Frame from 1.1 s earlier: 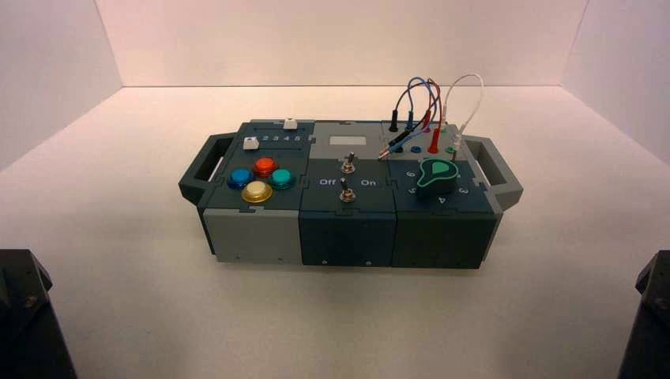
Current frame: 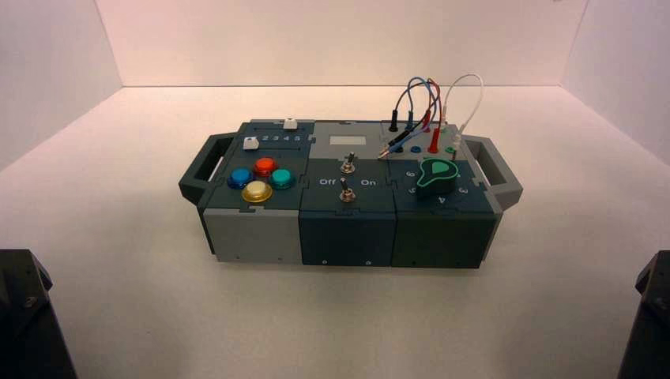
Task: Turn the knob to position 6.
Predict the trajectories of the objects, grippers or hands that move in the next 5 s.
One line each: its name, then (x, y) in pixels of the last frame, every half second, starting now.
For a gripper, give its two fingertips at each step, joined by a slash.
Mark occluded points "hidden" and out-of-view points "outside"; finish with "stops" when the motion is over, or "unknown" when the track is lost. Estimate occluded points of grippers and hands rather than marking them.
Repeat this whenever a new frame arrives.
right gripper: outside outside (500, 109)/(509, 113) (481, 142)/(489, 145) (462, 175)/(470, 178) (448, 192)/(455, 194) (437, 197)/(444, 199) (432, 198)/(440, 200) (430, 198)/(437, 199) (428, 198)/(435, 199) (422, 192)/(429, 194)

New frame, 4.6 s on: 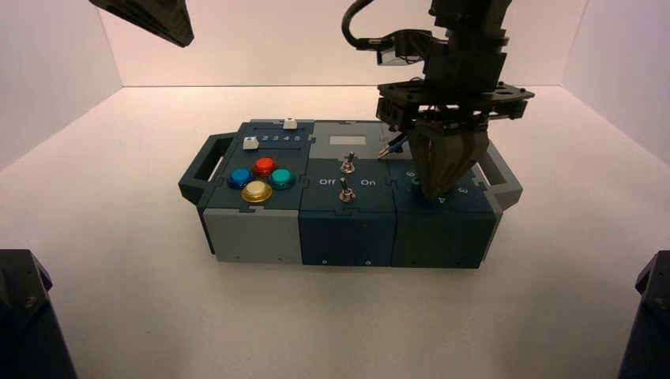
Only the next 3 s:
right gripper: (427, 198)/(434, 199) (421, 191)/(428, 192) (415, 185)/(422, 186) (410, 179)/(416, 180) (406, 176)/(412, 177) (405, 175)/(411, 176) (403, 171)/(409, 172)

